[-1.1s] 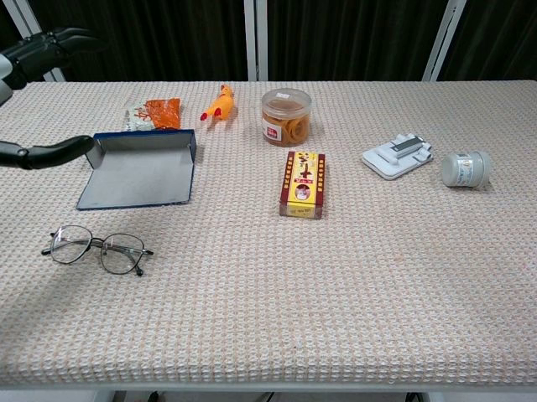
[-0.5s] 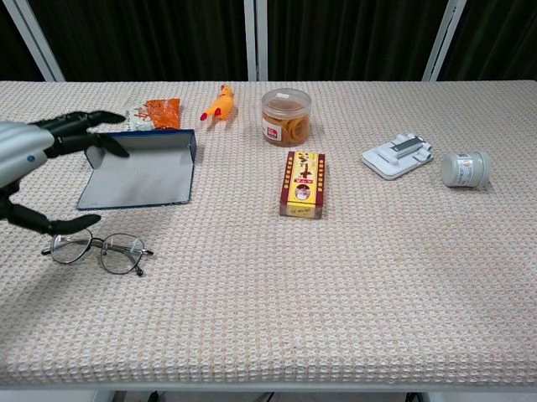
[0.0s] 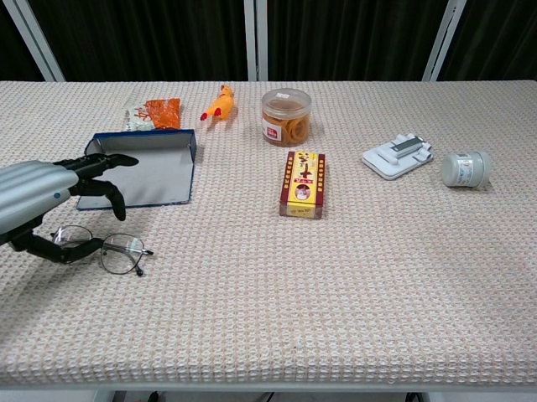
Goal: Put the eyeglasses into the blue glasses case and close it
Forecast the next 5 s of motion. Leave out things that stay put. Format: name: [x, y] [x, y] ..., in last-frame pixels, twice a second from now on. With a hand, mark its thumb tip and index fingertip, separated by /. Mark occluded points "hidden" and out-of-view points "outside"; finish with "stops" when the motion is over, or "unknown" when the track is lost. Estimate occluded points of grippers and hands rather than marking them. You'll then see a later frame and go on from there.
black round-frame eyeglasses: [97, 250] [97, 249] [95, 247] [98, 223] [117, 180] [130, 159] [133, 156] [132, 151] [138, 151] stops
silver and black five-fingered robot hand: [102, 242]/[122, 219] [100, 243]/[108, 234] [97, 240]/[102, 234] [97, 218]/[100, 213] [114, 175]/[117, 170] [127, 156]/[130, 150] [130, 154]/[133, 148] [131, 148]/[134, 142] [130, 143]/[138, 132] [129, 152]/[135, 135] [133, 194]/[126, 174]

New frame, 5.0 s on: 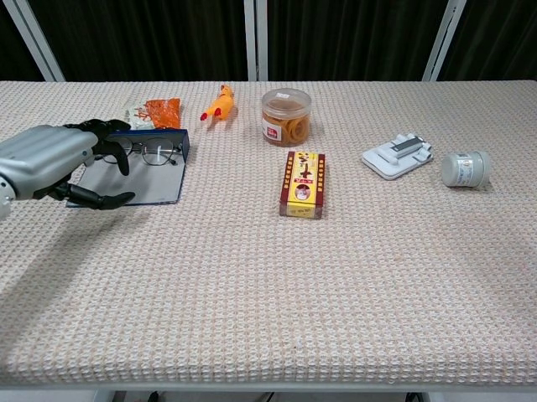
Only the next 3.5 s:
black round-frame eyeglasses: [138, 151] [137, 150] [134, 151] [131, 159] [127, 169] hidden hidden hidden
blue glasses case: [129, 167] [129, 166] [127, 163] [128, 164] [119, 170] [117, 170] [123, 174] [124, 178]
silver and black five-fingered robot hand: [133, 194]/[126, 174] [136, 206]/[132, 181] [127, 204]/[128, 180] [112, 187]/[118, 173] [96, 179]/[102, 161] [94, 172]/[103, 150] [108, 161]/[126, 118] [116, 160]/[139, 98]

